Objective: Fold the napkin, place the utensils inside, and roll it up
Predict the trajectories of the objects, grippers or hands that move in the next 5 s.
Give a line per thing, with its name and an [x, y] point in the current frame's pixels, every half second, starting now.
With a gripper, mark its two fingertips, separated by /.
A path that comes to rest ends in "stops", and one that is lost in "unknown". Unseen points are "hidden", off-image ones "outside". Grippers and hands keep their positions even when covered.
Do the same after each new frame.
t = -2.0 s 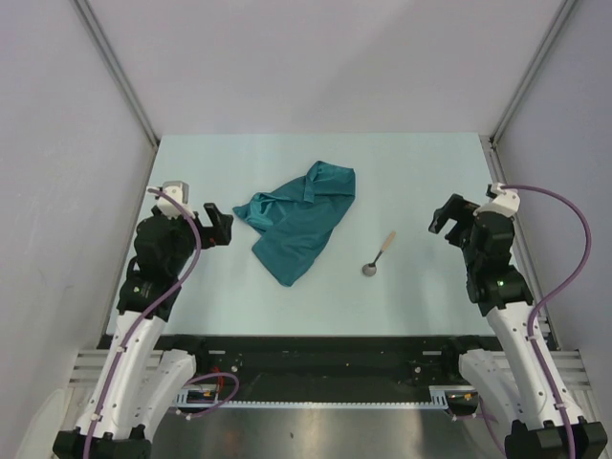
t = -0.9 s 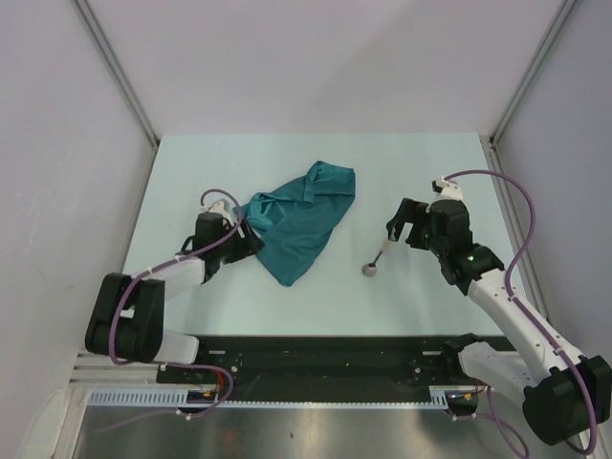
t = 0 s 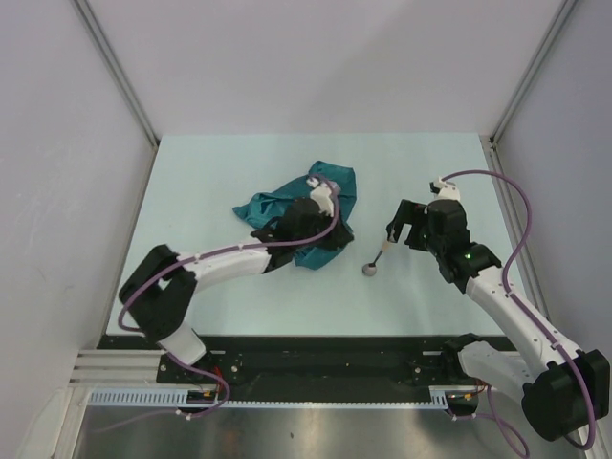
teal napkin: [306, 215] [310, 217] [310, 217] [310, 217] [301, 218] [279, 219] [266, 224] stops
robot's left gripper: [346, 235]/[351, 236] [292, 226]/[320, 230] [256, 234]/[277, 230] [252, 225]/[273, 219] [260, 223]/[260, 223] [254, 194]/[254, 194] [237, 193]/[263, 189] [257, 225]/[279, 224] [285, 256]/[305, 260] [282, 255]/[294, 257] [283, 258]/[291, 259]
robot's right gripper: [389, 227]/[419, 233] [381, 233]/[412, 238] [357, 238]/[376, 238] [347, 249]/[361, 247] [350, 251]/[350, 251] [350, 237]/[350, 237] [341, 249]/[346, 248] [318, 254]/[332, 251] [344, 246]/[362, 245] stops

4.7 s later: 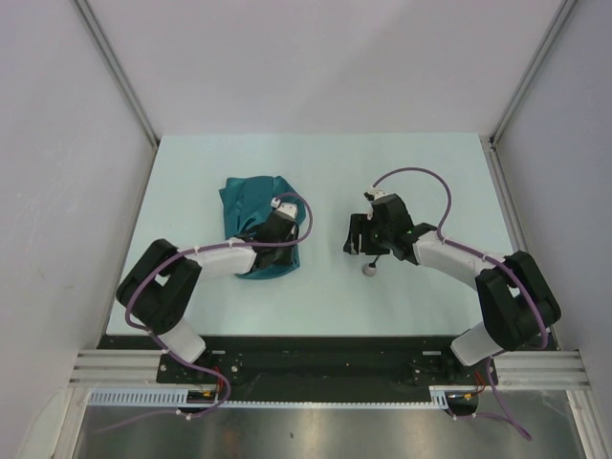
teal napkin: [262, 225] [262, 225] [262, 226] [262, 227] [262, 227] [280, 235] [283, 238] stops
robot's left gripper: [285, 255]/[290, 256] [283, 260]/[290, 261] [274, 273]/[274, 273] [242, 272]/[249, 271] [227, 270]/[240, 265] [241, 249]/[241, 249] [231, 223]/[255, 216] [228, 277]/[243, 271] [234, 284]/[246, 280] [243, 278]/[243, 278] [240, 284]/[240, 284]
robot's right gripper: [345, 248]/[363, 248] [340, 243]/[358, 243] [317, 227]/[335, 226] [287, 229]/[303, 227] [288, 233]/[288, 233] [313, 263]/[313, 263] [307, 270]/[325, 269] [326, 243]/[345, 243] [332, 241]/[352, 242] [315, 237]/[334, 236] [298, 252]/[315, 247]

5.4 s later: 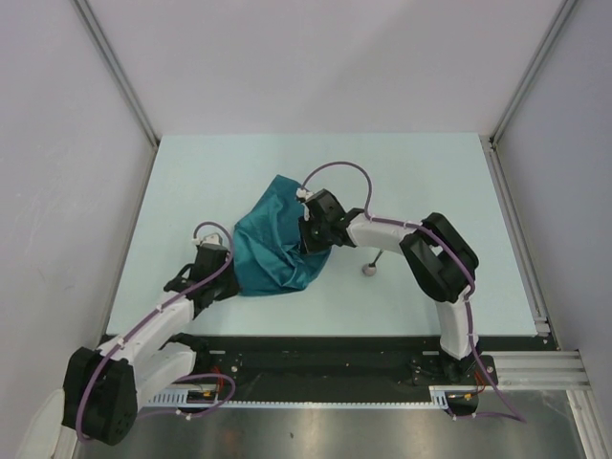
teal napkin: [280, 242] [283, 236] [294, 227] [301, 228] [301, 228] [301, 228] [300, 226] [297, 218] [288, 186] [277, 179] [277, 214]
robot's left gripper: [238, 286]/[238, 286] [224, 260]/[224, 260] [186, 237]/[186, 237] [189, 236]/[189, 236] [193, 234]/[193, 234] [195, 234]/[195, 234] [196, 234]/[196, 234] [196, 235]/[196, 235] [164, 157]/[164, 157] [112, 124]/[112, 124] [172, 147]/[172, 147]
robot's right gripper: [302, 252]/[304, 251] [323, 230]/[323, 230] [381, 204]/[381, 204] [371, 186]/[392, 187] [327, 235]/[342, 234] [327, 247]/[339, 247] [325, 251]/[336, 251] [331, 247]/[331, 247] [367, 153]/[367, 153] [435, 126]/[435, 126] [371, 139]/[371, 139]

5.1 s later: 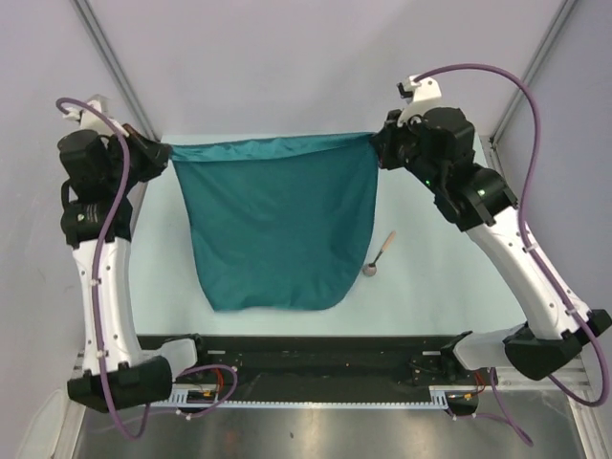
teal napkin: [277, 218] [259, 168] [268, 204] [276, 213] [284, 222] [289, 228] stops
spoon with wooden handle: [379, 254] [379, 254] [379, 254] [379, 254] [379, 254] [379, 254] [380, 254] [381, 254] [388, 255] [406, 258] [417, 259]
robot's left gripper: [169, 146]/[169, 146] [113, 145]/[113, 145] [148, 124]/[148, 124] [180, 171]/[203, 156] [203, 147]/[233, 142] [294, 213]/[321, 218] [306, 248]/[332, 253] [301, 249]/[327, 255] [296, 248]/[323, 254] [336, 260]/[362, 273] [369, 287]/[386, 301]
robot's right gripper: [373, 137]/[373, 137] [397, 137]/[397, 137] [369, 111]/[369, 111] [346, 141]/[367, 144] [360, 172]/[383, 177] [369, 230]/[392, 238] [377, 235]/[397, 240] [380, 239]/[395, 242] [397, 244]/[403, 245] [423, 244]/[431, 246] [432, 211]/[452, 220]

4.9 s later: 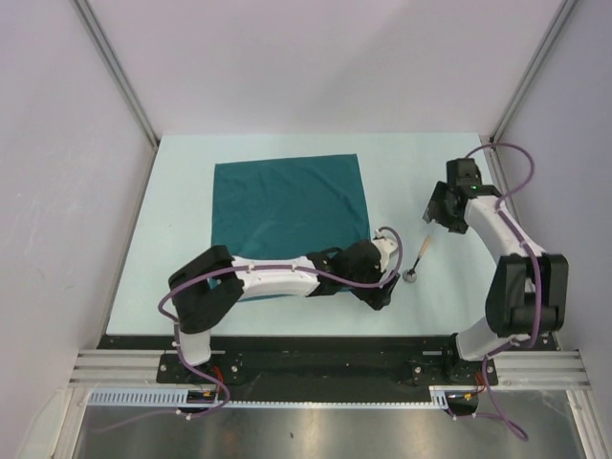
robot's left gripper: [368, 283]/[388, 300] [373, 283]/[389, 295] [376, 280]/[387, 287] [378, 281]/[378, 282] [389, 297]/[389, 297] [374, 269]/[374, 269] [376, 292]/[389, 303] [379, 288]/[390, 297] [380, 294]/[391, 305] [386, 296]/[386, 296] [357, 276]/[357, 276]

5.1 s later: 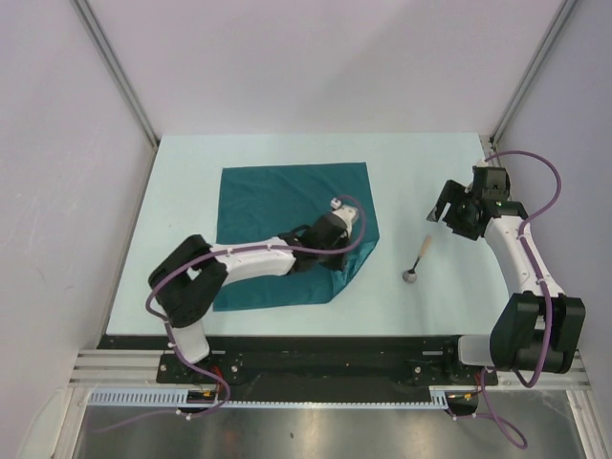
teal napkin: [292, 233] [283, 227] [273, 219] [268, 215] [267, 213] stops
robot's left gripper: [347, 262]/[347, 262] [307, 227]/[307, 227] [257, 187]/[257, 187] [241, 175]/[241, 175] [235, 173]/[235, 173] [233, 176]/[233, 176] [229, 172]/[229, 172] [228, 173]/[236, 171] [218, 151]/[244, 146] [212, 144]/[243, 141] [214, 165]/[245, 163]
robot's right gripper: [430, 217]/[453, 229] [429, 219]/[453, 231] [429, 219]/[453, 230] [429, 219]/[453, 230] [430, 220]/[454, 231] [430, 221]/[455, 233] [431, 222]/[455, 234] [431, 223]/[455, 234] [427, 229]/[451, 240] [411, 244]/[429, 252] [418, 247]/[428, 252]

